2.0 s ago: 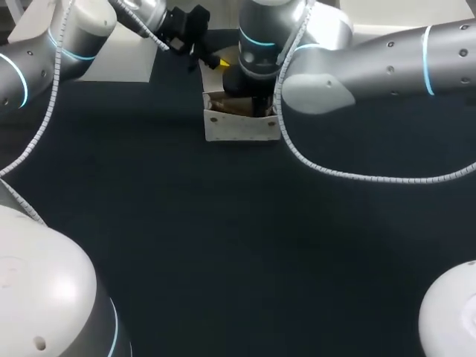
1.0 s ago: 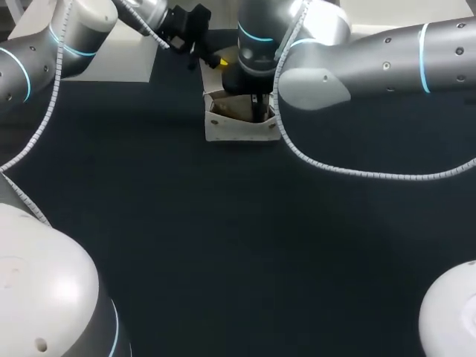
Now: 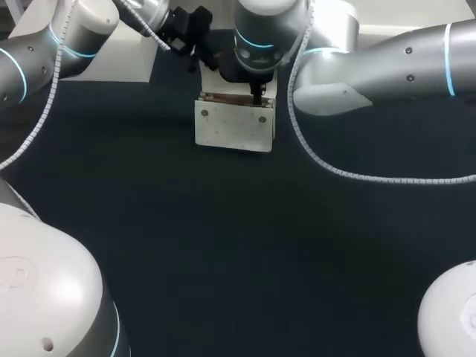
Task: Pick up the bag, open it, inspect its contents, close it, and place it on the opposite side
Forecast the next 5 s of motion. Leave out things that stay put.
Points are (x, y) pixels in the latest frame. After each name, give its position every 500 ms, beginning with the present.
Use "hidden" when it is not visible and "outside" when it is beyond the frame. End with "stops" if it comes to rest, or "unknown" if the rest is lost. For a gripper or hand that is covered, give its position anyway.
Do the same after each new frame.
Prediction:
white flap handbag: (237, 105) (237, 103) (239, 103) (239, 106) (237, 106) (237, 109) (237, 110) (237, 112) (237, 113) stops
robot's left gripper: (225, 64) (226, 63) (227, 69) (227, 76) (227, 77) (230, 83) (231, 84) (231, 86) (230, 87) (228, 94) (227, 91)
robot's right gripper: (256, 84) (257, 87) (258, 99) (258, 111) (257, 117) (260, 127) (259, 123) stops

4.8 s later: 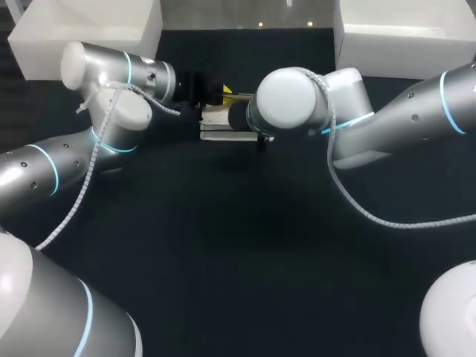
robot's left gripper: (227, 95) (227, 86) (227, 95) (225, 99) (224, 106) (223, 106) (224, 104) (219, 109) (224, 106) (226, 108) (220, 109)

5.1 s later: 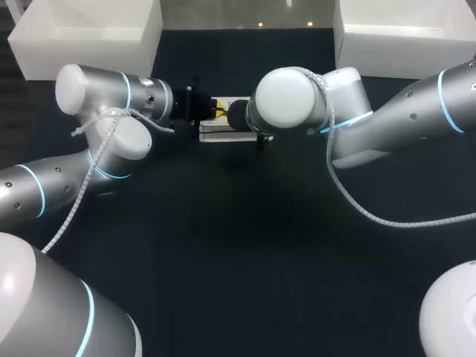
robot's left gripper: (219, 109) (222, 107) (222, 109) (223, 107) (221, 100) (213, 93) (202, 96) (192, 98) (194, 95) (202, 89) (191, 87)
robot's right gripper: (258, 121) (259, 121) (258, 121) (258, 121) (258, 122) (261, 117) (268, 99) (268, 89) (269, 88) (278, 83) (284, 82)

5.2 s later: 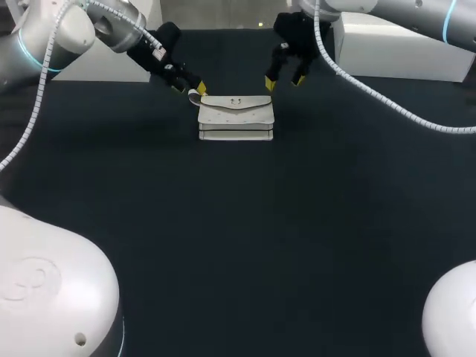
robot's left gripper: (190, 87) (187, 86) (188, 91) (193, 93) (198, 98) (200, 99) (203, 103) (203, 103) (203, 103) (203, 105) (196, 99)
robot's right gripper: (285, 82) (288, 83) (283, 88) (280, 92) (275, 98) (269, 102) (267, 106) (268, 107) (268, 105) (269, 107) (275, 105)

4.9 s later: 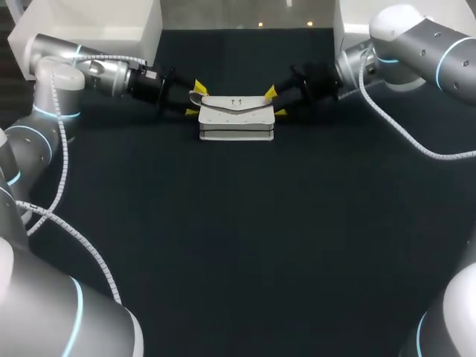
white flap handbag: (236, 118) (236, 118) (234, 118) (252, 119) (274, 120) (274, 120) (312, 113) (347, 108) (370, 104) (384, 102) (389, 100)
robot's left gripper: (198, 100) (188, 99) (181, 99) (170, 99) (152, 92) (149, 88) (128, 82) (108, 83) (97, 83) (95, 83) (101, 82)
robot's right gripper: (273, 105) (274, 112) (271, 114) (287, 115) (312, 114) (312, 114) (349, 107) (385, 101) (408, 100) (422, 98) (428, 96)

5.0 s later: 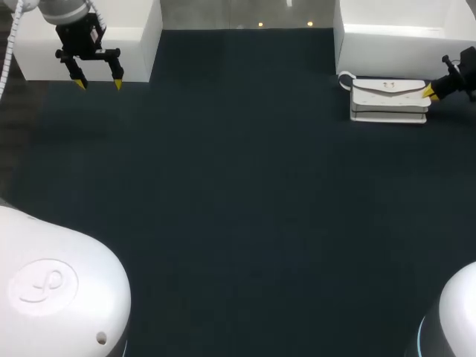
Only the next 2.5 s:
white flap handbag: (389, 100) (396, 97) (402, 94) stops
robot's right gripper: (428, 96) (434, 94) (441, 89) (444, 89) (444, 94) (455, 88)

